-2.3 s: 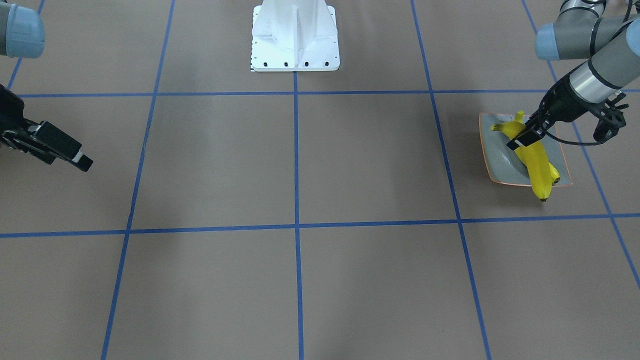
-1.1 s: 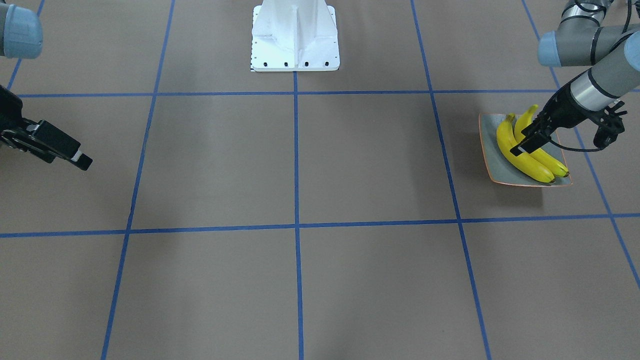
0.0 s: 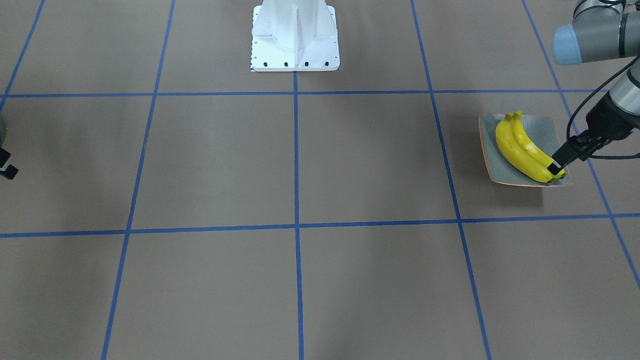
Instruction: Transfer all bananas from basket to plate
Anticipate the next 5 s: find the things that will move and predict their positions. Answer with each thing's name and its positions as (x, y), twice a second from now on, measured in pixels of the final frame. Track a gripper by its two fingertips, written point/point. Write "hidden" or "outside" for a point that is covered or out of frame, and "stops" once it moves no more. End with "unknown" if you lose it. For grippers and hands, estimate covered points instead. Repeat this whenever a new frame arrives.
robot's left gripper: (578, 159)/(551, 171) (594, 163)/(560, 172) (610, 163)/(572, 169) (617, 165)/(576, 169) (617, 163)/(577, 168) (615, 161)/(574, 165) stops
robot's right gripper: (14, 176)/outside outside outside outside outside outside outside outside outside outside outside

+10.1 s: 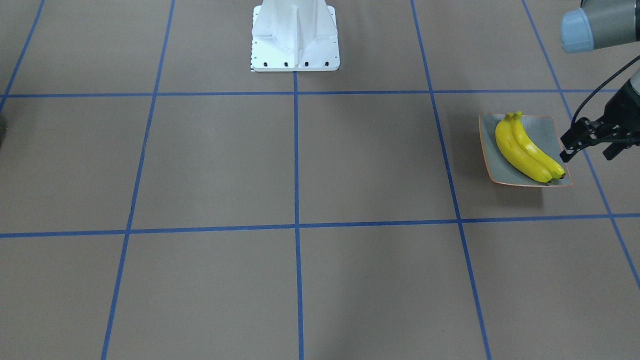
yellow banana: hidden hidden hidden hidden hidden hidden hidden (188, 121) (242, 86) (286, 67) (296, 62)
robot's left gripper: (605, 158)/(564, 159) (605, 157)/(564, 159) (604, 157)/(564, 158) (604, 156)/(564, 157) (602, 155)/(562, 157) (599, 156)/(560, 159) (569, 153)/(534, 155) (529, 135)/(495, 130) (475, 121)/(442, 107) (430, 102)/(399, 89) (380, 86)/(350, 74)
robot's right gripper: outside outside outside outside outside outside (113, 195)/(94, 192) (186, 163)/(168, 165) (256, 119)/(238, 126) (299, 101)/(281, 108) (308, 98)/(291, 104)

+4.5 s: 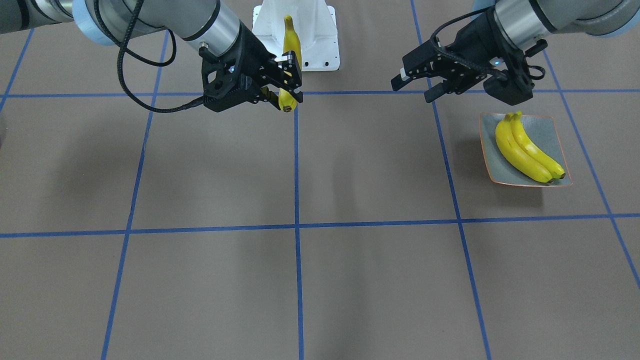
yellow banana: (290, 65) (296, 62) (299, 61) (299, 61) (299, 61) (298, 61) (301, 63) (305, 66) (331, 77) (398, 103) (459, 128)
robot's left gripper: (426, 100)/(395, 88) (377, 85)/(347, 73) (344, 72)/(313, 58) (326, 69)/(295, 54) (317, 67)/(286, 53) (307, 67)/(284, 57) (303, 65)/(288, 59) (304, 65)/(289, 60) (320, 75)/(306, 72) (392, 97)/(380, 98) (459, 117)/(449, 122)
robot's right gripper: (300, 101)/(283, 108) (309, 98)/(291, 104) (309, 97)/(291, 104) (309, 97)/(291, 104) (309, 96)/(291, 103) (307, 97)/(290, 103) (311, 94)/(286, 103) (318, 86)/(281, 100) (275, 120)/(239, 127) (220, 156)/(187, 155) (201, 169)/(169, 166)

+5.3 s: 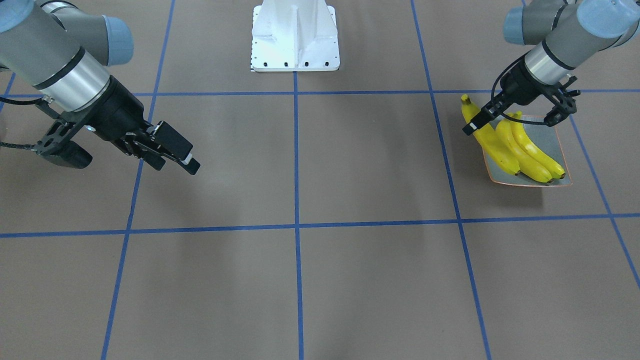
yellow banana: (489, 140) (500, 147) (511, 154) stops
robot's left gripper: (474, 126)/(465, 132) (493, 141)/(485, 149) (500, 145)/(493, 153) (502, 141)/(494, 150) (512, 134)/(496, 151) (525, 138)/(509, 154) (575, 151)/(549, 164) (594, 161)/(563, 172) (593, 164)/(561, 175) (589, 167)/(557, 178) (587, 173)/(555, 184)
robot's right gripper: (196, 172)/(164, 169) (192, 174)/(160, 170) (191, 177)/(159, 173) (190, 178)/(158, 174) (187, 179)/(156, 175) (139, 192)/(105, 189) (48, 198)/(7, 196) outside outside outside outside

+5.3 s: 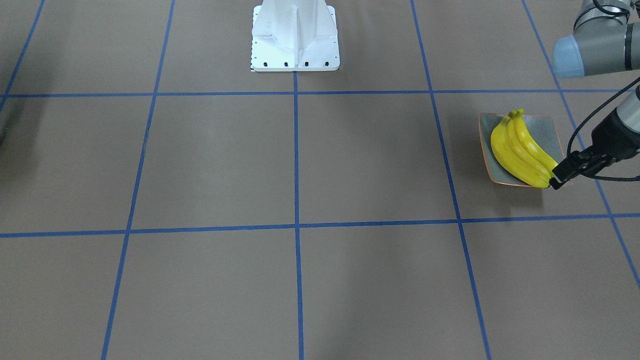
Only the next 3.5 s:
robot's left gripper: (587, 175)/(554, 186) (586, 176)/(553, 187) (585, 177)/(552, 187) (585, 177)/(552, 187) (585, 177)/(552, 187) (584, 177)/(551, 187) (579, 177)/(546, 186) (559, 179)/(525, 186)
robot's right gripper: outside outside outside outside outside outside outside (48, 166)/(34, 167)

